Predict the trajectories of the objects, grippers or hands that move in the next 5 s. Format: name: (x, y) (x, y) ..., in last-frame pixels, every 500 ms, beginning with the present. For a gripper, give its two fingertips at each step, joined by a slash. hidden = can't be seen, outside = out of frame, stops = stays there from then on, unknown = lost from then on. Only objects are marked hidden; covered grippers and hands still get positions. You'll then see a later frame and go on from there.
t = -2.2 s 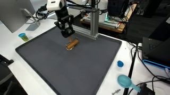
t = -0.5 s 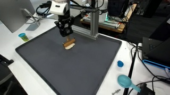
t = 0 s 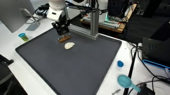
wooden dough roller: (64, 38) (62, 32) (67, 20) (72, 13) (75, 14) (78, 14) (81, 15) (83, 17) (84, 17) (85, 16) (85, 16)
gripper: (61, 31)/(65, 30) (54, 21)/(60, 20) outside outside outside outside outside (77, 3)/(82, 3) (78, 3)/(83, 3) outside (81, 0)/(86, 0)

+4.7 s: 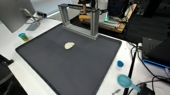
gripper: outside (82, 2)/(87, 2) (83, 2)/(91, 2) (81, 1)/(90, 1) (83, 2)/(92, 0) (82, 3)/(91, 3) (83, 1)/(92, 3) (83, 1)/(92, 1) (82, 1)/(91, 1) (80, 0)/outside (80, 0)/outside

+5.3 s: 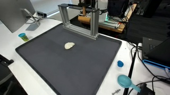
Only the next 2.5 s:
gripper: outside (84, 0)/outside (82, 2)/outside (78, 1)/(89, 0) outside unknown

